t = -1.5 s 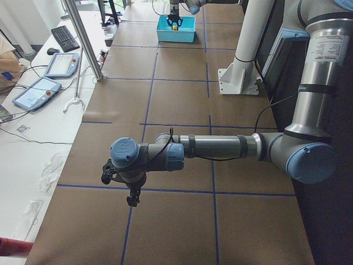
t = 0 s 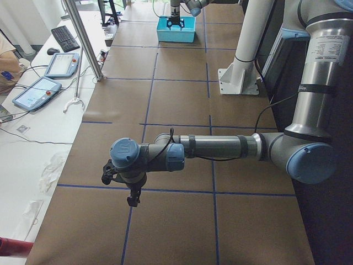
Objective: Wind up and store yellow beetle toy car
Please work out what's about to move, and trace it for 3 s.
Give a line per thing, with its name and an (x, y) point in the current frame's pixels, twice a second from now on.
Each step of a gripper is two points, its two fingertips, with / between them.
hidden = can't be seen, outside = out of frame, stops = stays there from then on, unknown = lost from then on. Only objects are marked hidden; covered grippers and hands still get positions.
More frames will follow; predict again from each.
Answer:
robot's right gripper: (180, 31)/(170, 31) (177, 20)/(167, 19) (172, 4)/(164, 1) outside outside stops

